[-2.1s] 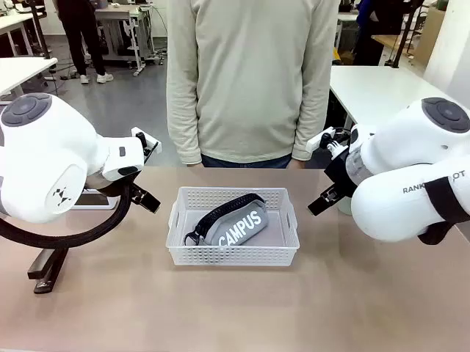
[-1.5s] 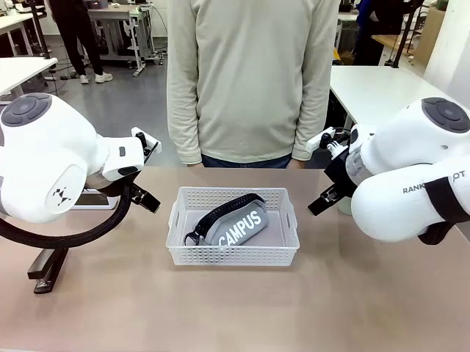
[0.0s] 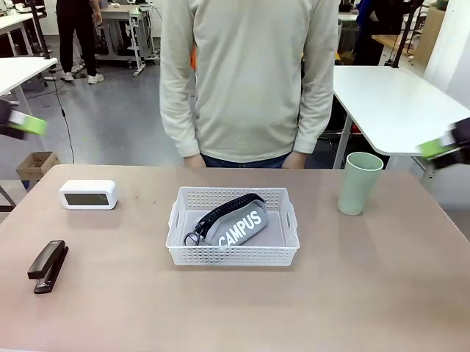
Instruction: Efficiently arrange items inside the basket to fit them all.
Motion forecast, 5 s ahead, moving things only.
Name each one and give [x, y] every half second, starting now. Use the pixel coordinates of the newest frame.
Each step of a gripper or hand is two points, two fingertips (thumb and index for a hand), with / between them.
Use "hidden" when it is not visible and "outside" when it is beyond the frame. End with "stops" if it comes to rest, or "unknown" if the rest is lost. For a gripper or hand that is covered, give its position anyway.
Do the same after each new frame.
gray CAMPUS pencil pouch: [231, 223] [232, 220] [234, 214] [267, 218] stops
hand on the left: [206, 172]/[201, 180] [211, 168]/[212, 178] [214, 195]/[221, 205] [277, 207]/[269, 219] [279, 218]/[269, 232] [222, 144]/[223, 152] [187, 173]/[182, 182] [175, 177]/[170, 185] [175, 177]/[169, 186] [184, 177]/[179, 185] [198, 177]/[192, 185]
hand on the right: [282, 169]/[286, 177] [267, 162]/[270, 174] [245, 183]/[250, 197] [259, 174]/[275, 188] [263, 183]/[280, 203] [269, 143]/[270, 149] [272, 170]/[277, 179] [268, 168]/[273, 177] [270, 169]/[274, 177] [274, 169]/[279, 178] [281, 170]/[286, 179]
robot's left gripper: [57, 136]/[42, 138] outside outside outside outside outside [51, 140]/[42, 151] [70, 142]/[52, 151] [73, 159]/[45, 162] [81, 163]/[49, 163] [86, 160]/[53, 160]
robot's right gripper: [421, 169]/[407, 159] outside outside outside stops

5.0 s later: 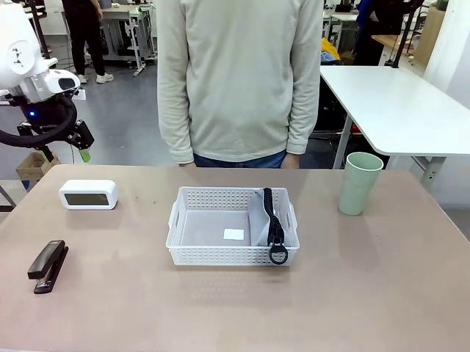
white digital clock: [88, 194] [88, 194] [88, 194] [88, 194] [88, 194] [88, 194] [88, 194] [88, 194] [88, 194] [89, 194] [78, 179]
hand on the left: [198, 177]/[192, 185] [207, 176]/[201, 184] stops
robot's left gripper: [86, 160]/[53, 160] [86, 162]/[54, 162] [88, 167]/[58, 166] [82, 171]/[70, 159] [55, 181]/[72, 164] [59, 181]/[75, 162] [71, 189]/[85, 168] [76, 199]/[91, 178] [81, 205]/[96, 186] [90, 199]/[91, 197] [87, 202]/[94, 192]

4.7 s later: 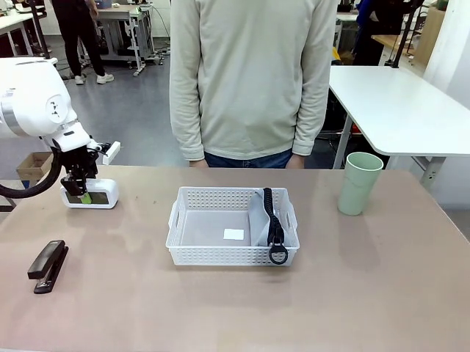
white digital clock: [90, 194] [70, 170] [51, 146] [42, 134] [58, 138] [133, 149] [221, 170] [226, 177] [221, 207] [223, 221] [222, 220]
robot's left gripper: [89, 199]/[92, 196] [87, 202]/[94, 192] [69, 174]/[75, 166] [39, 143]/[44, 135] [54, 147]/[58, 140] [144, 153]/[138, 144] [231, 179]/[221, 171] [234, 179]/[224, 171] [228, 213]/[217, 205] [231, 228]/[220, 219] [228, 227]/[216, 218]

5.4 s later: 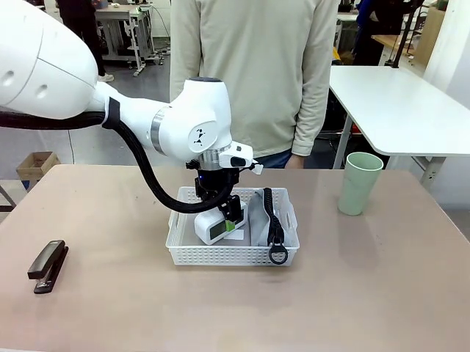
white digital clock: [221, 221] [221, 221] [221, 221] [220, 222] [217, 227] [219, 243] stops
hand on the left: outside outside [222, 165]/[217, 175] [222, 170]/[223, 184] [207, 217]/[209, 233] [209, 224]/[207, 240] [213, 208]/[208, 224] [203, 153]/[200, 160] [184, 174]/[179, 182] [178, 178]/[173, 186] [180, 178]/[174, 186]
hand on the right: [285, 171]/[289, 180] [279, 168]/[283, 177] [272, 166]/[276, 175] [234, 160]/[234, 169] [220, 214]/[216, 230] [223, 224]/[221, 243] [230, 208]/[229, 222] [254, 147]/[253, 157] [257, 165]/[262, 174] [259, 169]/[265, 177] [262, 169]/[267, 178]
robot's left gripper: [230, 229]/[211, 213] [225, 225]/[208, 209] [181, 169]/[164, 156] [25, 165]/[37, 175] outside outside outside outside [25, 171]/outside [38, 197]/outside [53, 205]/[14, 207]

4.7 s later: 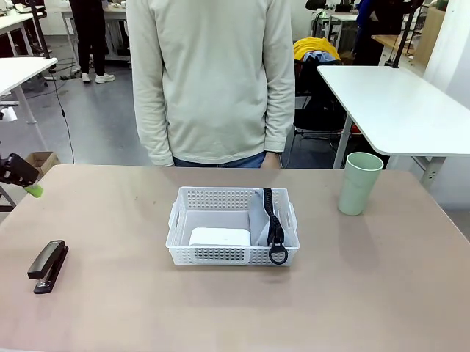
black stapler: [48, 266] [48, 266] [48, 266] [48, 266] [47, 266] [46, 266] [39, 256] [18, 212] [20, 158] [69, 134] [117, 111]
hand on the left: [177, 178]/[172, 186] [181, 177]/[176, 186] [193, 176]/[188, 184] [205, 175]/[200, 183] stops
hand on the right: [261, 169]/[266, 178] [263, 169]/[268, 177] [273, 169]/[278, 178] [283, 170]/[288, 179] [287, 171]/[292, 179] stops
robot's left gripper: [37, 195]/outside [62, 216]/[24, 217] [69, 242]/[32, 241] [68, 265]/[31, 262] [58, 267]/[42, 266] [51, 269]/[45, 269] [54, 267]/[39, 267] [24, 204]/[9, 205] [11, 167]/outside [17, 164]/[2, 167] [118, 111]/[109, 106]

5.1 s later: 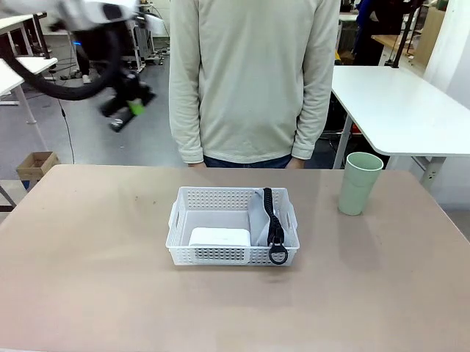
black stapler: [127, 106] [199, 152] [218, 194] [217, 207] [220, 210] [223, 213] [224, 215] [224, 216] [223, 218] [223, 218] [222, 222]
hand on the left: [207, 176]/[202, 184] [208, 177]/[203, 185] [209, 177]/[203, 185] [208, 177]/[203, 185] [208, 177]/[203, 185] [208, 177]/[203, 185] [207, 176]/[201, 184] [205, 174]/[200, 182] [203, 173]/[198, 181] [211, 179]/[207, 193] [210, 201]/[207, 214]
hand on the right: [286, 173]/[290, 182] [287, 173]/[292, 182] [288, 173]/[292, 182] [288, 173]/[293, 182] [288, 173]/[292, 182] [287, 172]/[291, 181] [285, 172]/[289, 181] [283, 172]/[288, 181] [281, 172]/[286, 180] [236, 158]/[237, 172] [224, 190]/[225, 204]
robot's left gripper: [141, 112]/[133, 106] [211, 156]/[207, 149] [226, 203]/[221, 195] [224, 210]/[220, 202] [230, 211]/[225, 203] [231, 219]/[226, 210] [233, 223]/[222, 203] [233, 222]/[222, 203] [217, 189]/[203, 170] [127, 165]/[114, 159] outside

